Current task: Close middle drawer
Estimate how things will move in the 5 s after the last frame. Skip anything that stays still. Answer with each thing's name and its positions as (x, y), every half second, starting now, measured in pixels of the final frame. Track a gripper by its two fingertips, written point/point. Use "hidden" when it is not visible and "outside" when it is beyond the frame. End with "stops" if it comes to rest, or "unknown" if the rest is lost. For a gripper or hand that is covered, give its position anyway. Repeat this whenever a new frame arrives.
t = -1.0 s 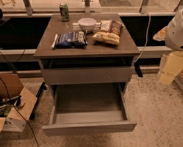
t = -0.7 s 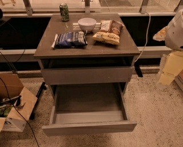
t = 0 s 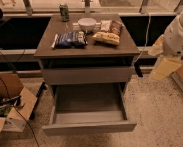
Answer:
robot gripper: (149, 53)/(152, 78) (143, 70)/(143, 80) (139, 83)/(139, 89) (137, 85)/(136, 91) (134, 91)/(134, 97) (131, 100)/(131, 105) (128, 108)/(128, 114) (126, 110)/(127, 115) (123, 115)/(123, 119) (121, 119)/(121, 122) (119, 123)/(119, 126)

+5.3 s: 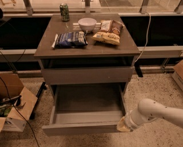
gray wooden drawer: (89, 109) (89, 106) (89, 105) (89, 101) (89, 99) (88, 95) (88, 90) (88, 90) (88, 89) stops
robot gripper: (118, 125)/(118, 129) (116, 127)/(118, 131) (115, 125)/(116, 129) (110, 120)/(110, 124) (108, 117)/(108, 121) (105, 112)/(105, 115) (102, 107)/(102, 110) (100, 102)/(100, 105) (98, 97)/(98, 99) (98, 96)/(97, 101) (98, 95)/(97, 102)

